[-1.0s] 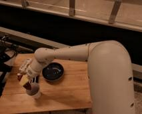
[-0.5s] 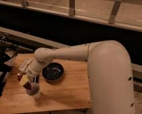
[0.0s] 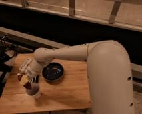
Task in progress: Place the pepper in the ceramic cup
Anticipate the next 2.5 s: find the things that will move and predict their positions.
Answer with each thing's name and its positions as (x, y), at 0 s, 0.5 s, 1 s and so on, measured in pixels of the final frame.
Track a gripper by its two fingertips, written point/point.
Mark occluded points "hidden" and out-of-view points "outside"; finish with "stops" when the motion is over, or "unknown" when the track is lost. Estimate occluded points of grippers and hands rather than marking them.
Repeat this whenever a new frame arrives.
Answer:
robot's right gripper: (19, 87)/(26, 81) (25, 84)/(26, 83) (31, 84)/(32, 83) (22, 83)/(23, 82) (23, 83)/(24, 83) (22, 84)/(25, 82)

